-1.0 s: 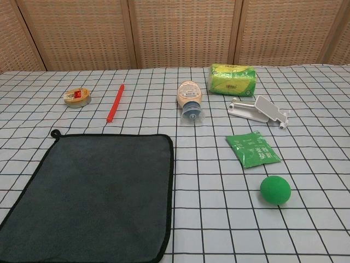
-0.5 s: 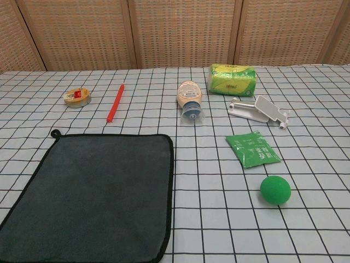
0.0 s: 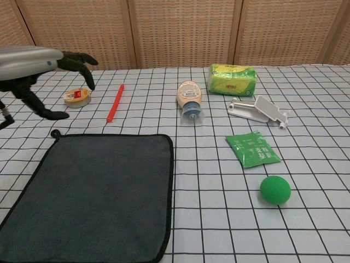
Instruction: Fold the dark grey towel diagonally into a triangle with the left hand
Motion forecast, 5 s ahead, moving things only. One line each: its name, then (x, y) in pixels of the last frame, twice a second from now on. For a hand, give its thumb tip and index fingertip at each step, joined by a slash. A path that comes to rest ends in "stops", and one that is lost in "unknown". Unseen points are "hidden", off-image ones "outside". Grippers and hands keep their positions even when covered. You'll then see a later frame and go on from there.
dark grey and yellow towel: (92, 199) (92, 199) (92, 199) (92, 199) (92, 199) (92, 199) (92, 198) (89, 203) (83, 210) (78, 212) (72, 213)
five-fingered robot hand: (68, 116)/(93, 89) (136, 125)/(149, 111) (157, 136)/(166, 126) (158, 141)/(167, 132) (161, 145)/(166, 138) (161, 143)/(164, 136) (156, 140)/(158, 134) (124, 155)/(125, 150) (72, 203)/(73, 197) (42, 221)/(44, 214) (14, 235)/(18, 229)

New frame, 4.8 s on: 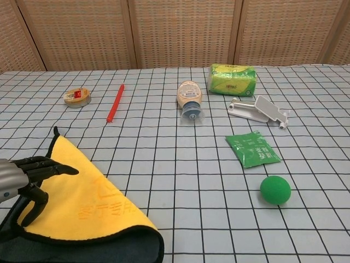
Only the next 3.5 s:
dark grey and yellow towel: (73, 213) (70, 213) (68, 213) (65, 213) stops
five-fingered robot hand: (19, 232)/(23, 225) (6, 241)/(10, 234) (1, 245)/(3, 238) (0, 247)/(1, 240) (0, 249)/(0, 242) (0, 250)/(0, 241) (0, 250)/(0, 229) outside

